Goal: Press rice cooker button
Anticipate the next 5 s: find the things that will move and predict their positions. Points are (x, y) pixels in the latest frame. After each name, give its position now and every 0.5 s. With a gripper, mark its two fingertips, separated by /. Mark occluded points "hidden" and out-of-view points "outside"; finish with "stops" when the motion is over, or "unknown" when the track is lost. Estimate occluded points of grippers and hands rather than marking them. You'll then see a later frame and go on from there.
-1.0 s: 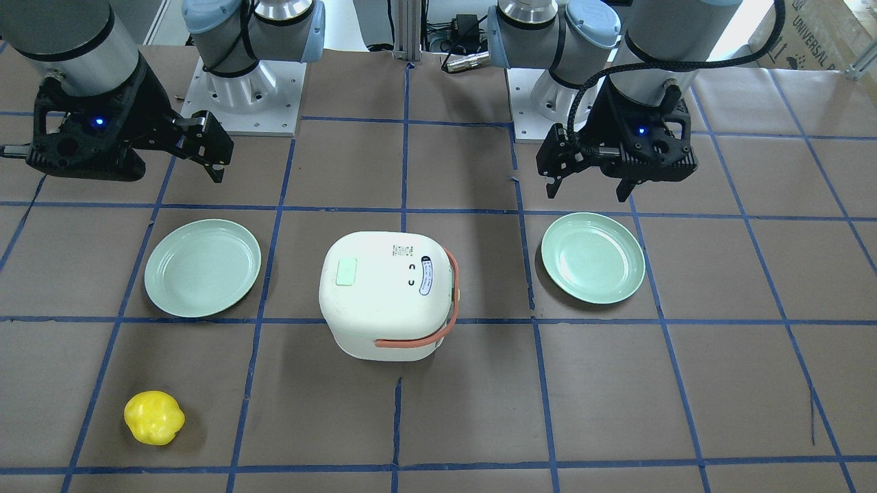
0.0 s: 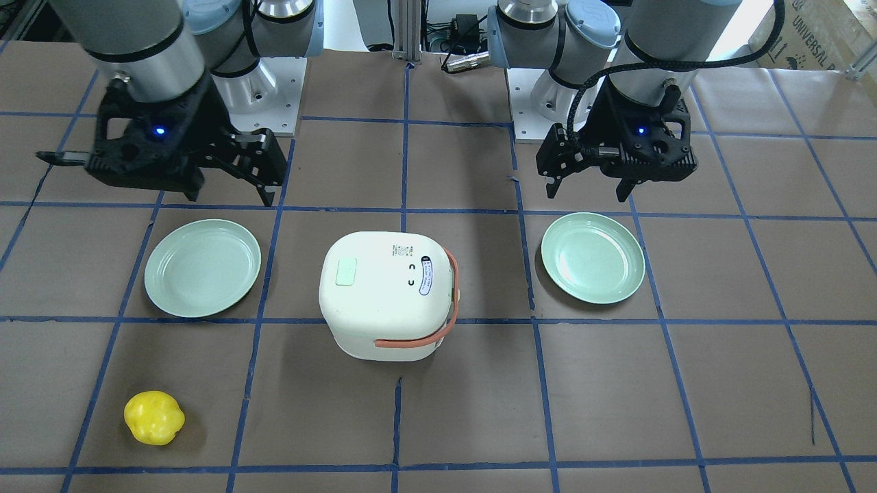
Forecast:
robot's right gripper: (282, 204)/(218, 199) (346, 236)/(315, 235) (350, 258)/(345, 258) (354, 263)/(349, 262) (354, 263)/(350, 262) (356, 266)/(352, 265) stops

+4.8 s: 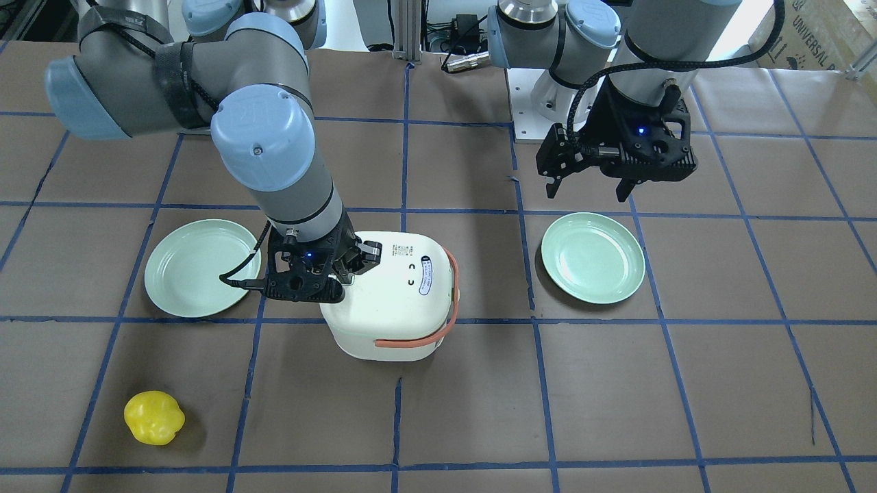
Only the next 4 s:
white rice cooker lid: (388, 283) (389, 278) (391, 273) (397, 268) (414, 263) (431, 257) (444, 253) stops
robot's right gripper: (360, 267)/(358, 266) (360, 266)/(358, 266) (358, 267)/(355, 266) (353, 261)/(325, 259) (281, 251)/(207, 250) (248, 204)/(179, 204) (234, 189)/(167, 187) (244, 187)/(177, 187) (250, 188)/(184, 188)

